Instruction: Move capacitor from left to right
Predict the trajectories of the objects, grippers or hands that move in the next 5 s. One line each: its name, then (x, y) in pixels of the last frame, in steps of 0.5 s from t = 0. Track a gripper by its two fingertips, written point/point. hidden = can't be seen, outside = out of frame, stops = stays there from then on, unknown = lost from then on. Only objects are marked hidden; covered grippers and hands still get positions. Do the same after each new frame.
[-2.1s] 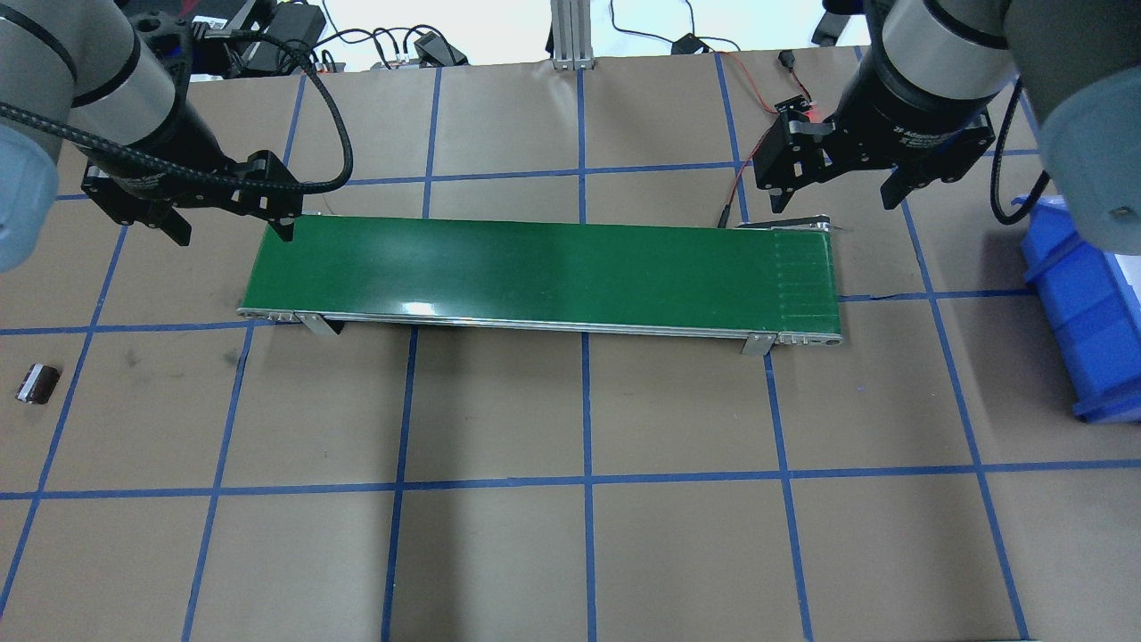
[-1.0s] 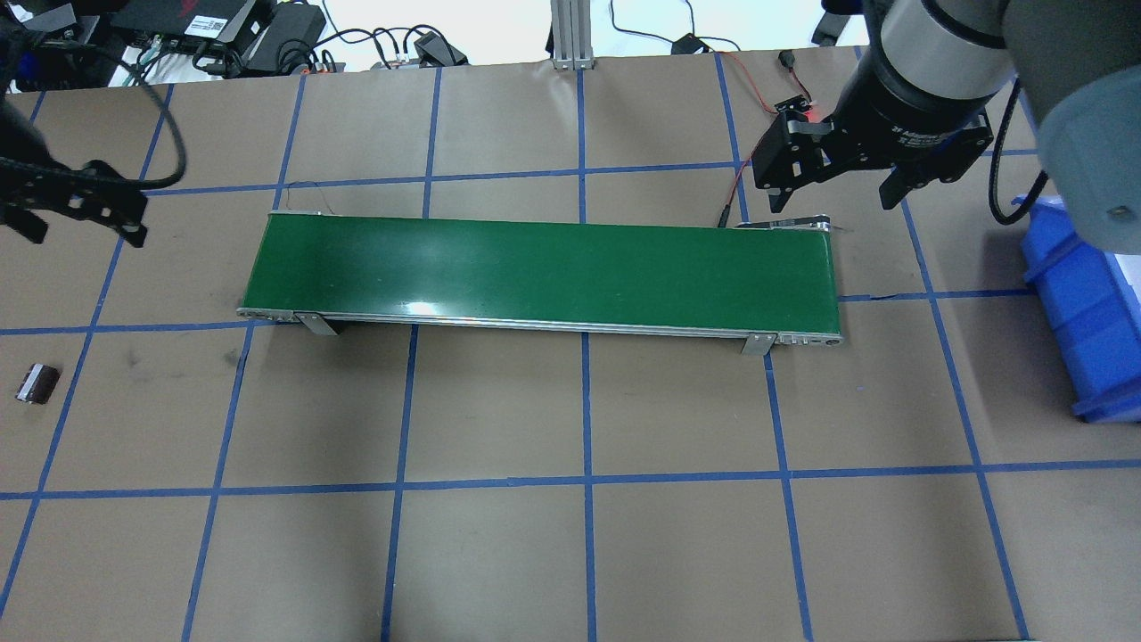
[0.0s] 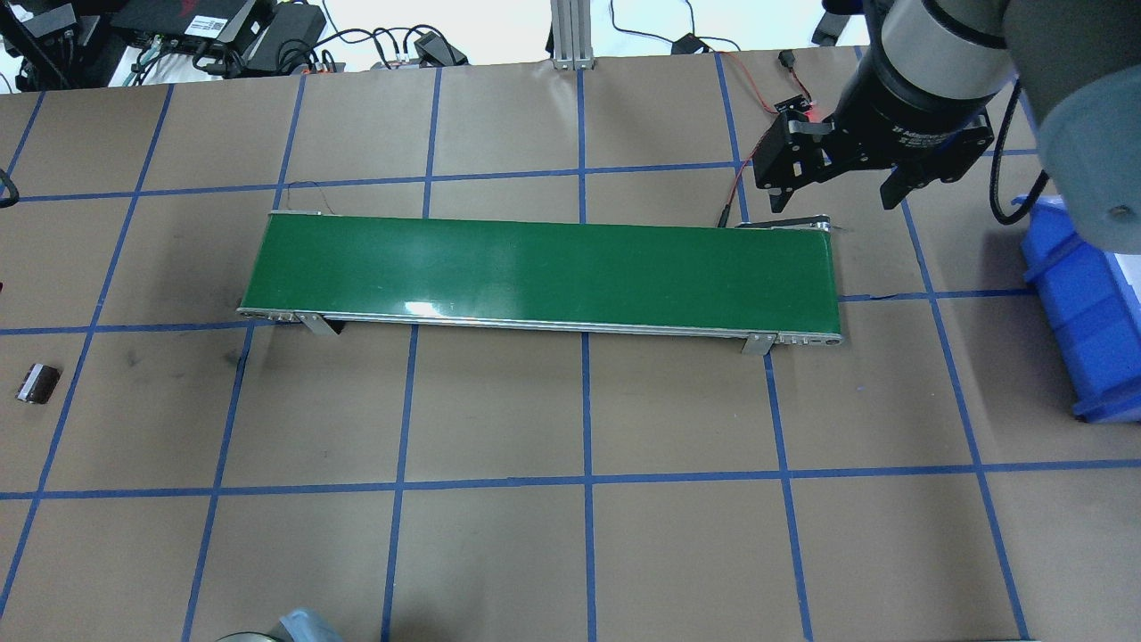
small dark capacitor: (37, 383) (37, 383) (37, 383) (37, 383) (37, 383) (37, 383) (36, 367) (42, 330) (100, 234) (171, 209) (264, 198)
robot's left gripper: outside outside outside/(23, 390) outside/(41, 399) (2, 409)/(55, 407) (17, 412)/(63, 412) (29, 414)/(50, 415) (21, 362)/(42, 364) (94, 262)/(118, 266) (208, 226)/(231, 229) (263, 232)/(285, 232)
robot's right gripper: (778, 204)/(879, 201) (778, 204)/(879, 201) (778, 204)/(879, 201) (778, 204)/(880, 201) (777, 204)/(878, 201) (778, 204)/(879, 201) (778, 204)/(879, 201) (776, 204)/(877, 201) (767, 213)/(863, 209) (759, 219)/(848, 215) (759, 227)/(846, 222)

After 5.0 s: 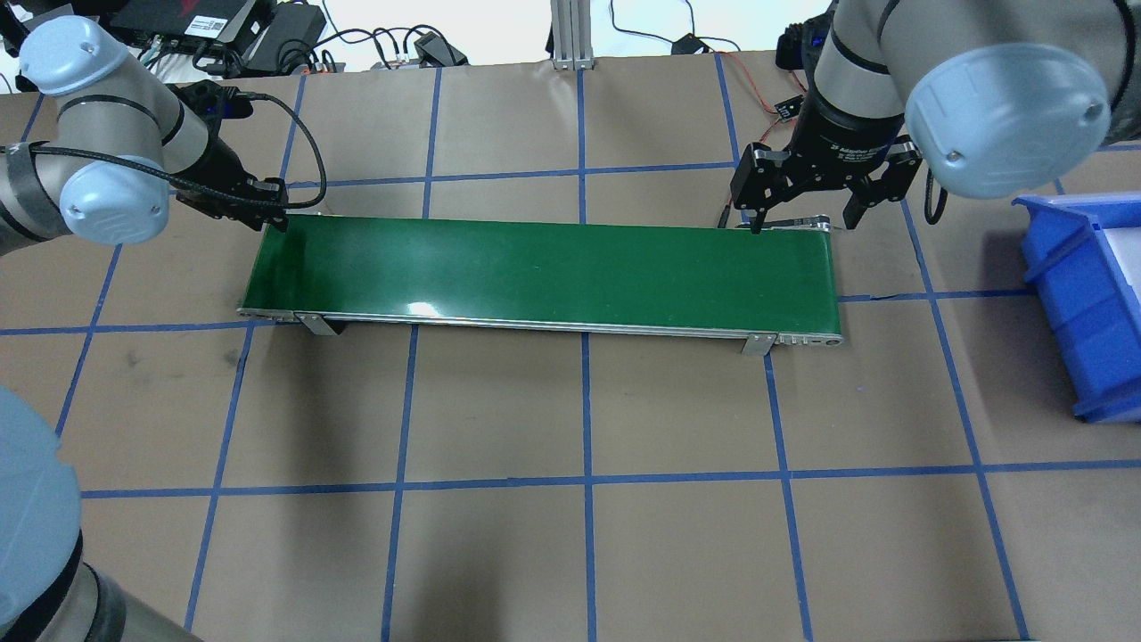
small dark capacitor: (269, 198) (277, 220) (282, 235) (305, 244) (337, 247) (368, 249) (399, 251) (428, 251) (458, 252) (489, 254) (522, 255)
robot's left gripper: (264, 234)/(286, 233) (266, 255)/(288, 254) (269, 266)/(293, 263) (257, 247)/(321, 236) (267, 210)/(341, 203) stops
robot's right gripper: (759, 227)/(845, 223) (757, 233)/(842, 229) (756, 235)/(841, 230) (756, 234)/(840, 230) (743, 231)/(822, 228) (736, 240)/(803, 246) (741, 249)/(802, 257) (737, 254)/(796, 262) stops

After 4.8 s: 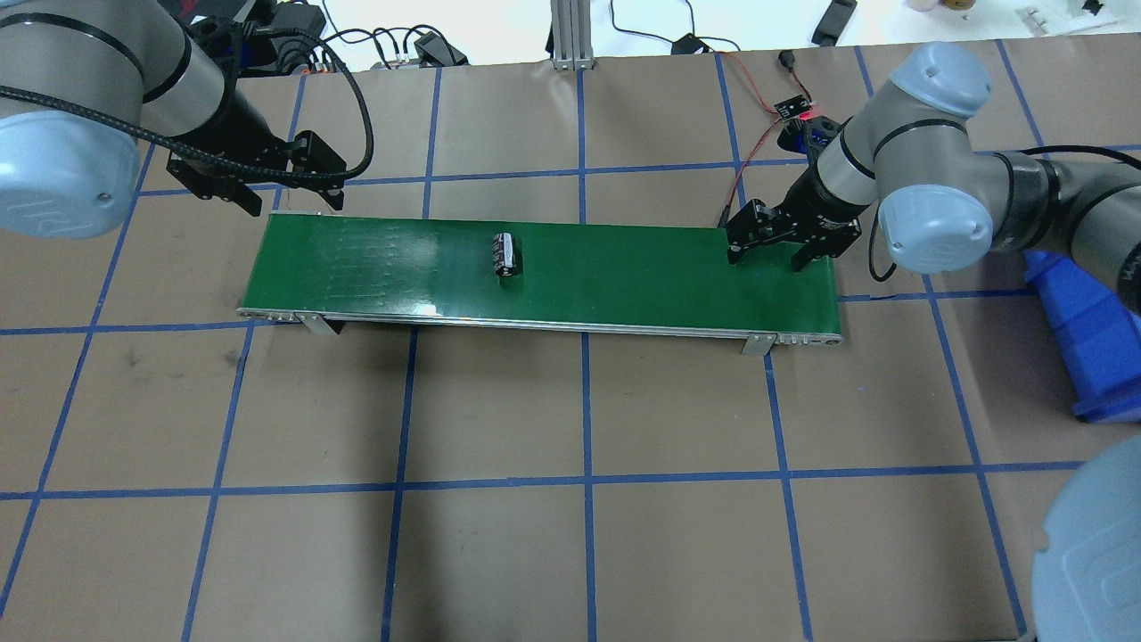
small dark capacitor: (506, 255) (542, 256) (576, 257) (608, 258) (640, 259) (670, 261) (701, 263) (733, 258) (793, 221) hidden hidden
robot's right gripper: (734, 256)/(793, 263) (727, 256)/(786, 263) (723, 259)/(783, 265) (711, 266)/(772, 269) (692, 262)/(755, 266) (671, 264)/(734, 268) (687, 270)/(747, 271) (712, 274)/(741, 273) (791, 227)/(818, 224) (1004, 190)/(1032, 184) outside

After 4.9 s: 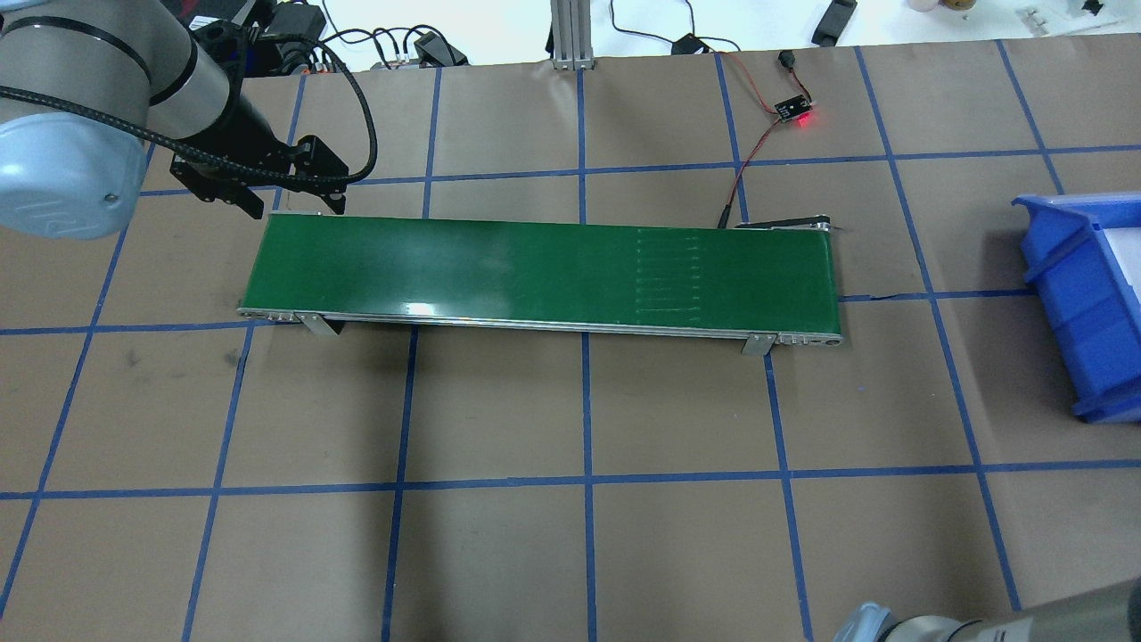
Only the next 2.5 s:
small dark capacitor: hidden (1139, 264) (1139, 289) stops
robot's left gripper: (266, 217)/(341, 211) (263, 218)/(339, 211) (248, 219)/(328, 212) (246, 224)/(326, 217) stops
robot's right gripper: outside outside outside outside (954, 188)/(1043, 168) (760, 214)/(855, 203)

